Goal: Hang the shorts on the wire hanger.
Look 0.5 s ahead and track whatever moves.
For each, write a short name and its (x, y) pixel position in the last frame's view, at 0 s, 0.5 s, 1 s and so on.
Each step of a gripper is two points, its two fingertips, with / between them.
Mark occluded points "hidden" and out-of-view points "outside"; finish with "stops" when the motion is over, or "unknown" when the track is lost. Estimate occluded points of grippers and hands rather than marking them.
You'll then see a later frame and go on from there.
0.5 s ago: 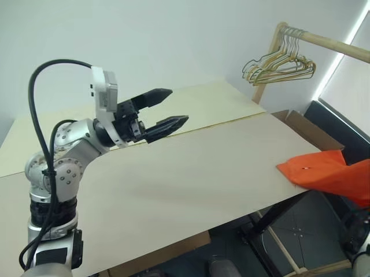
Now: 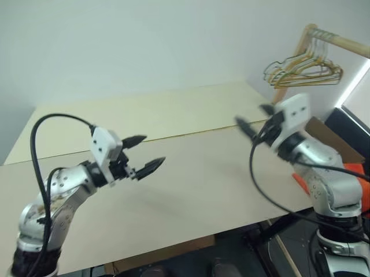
left gripper: (147, 136)/(165, 158) (136, 151)/(154, 175)
right gripper: (260, 106)/(235, 118) (219, 138)/(208, 159)

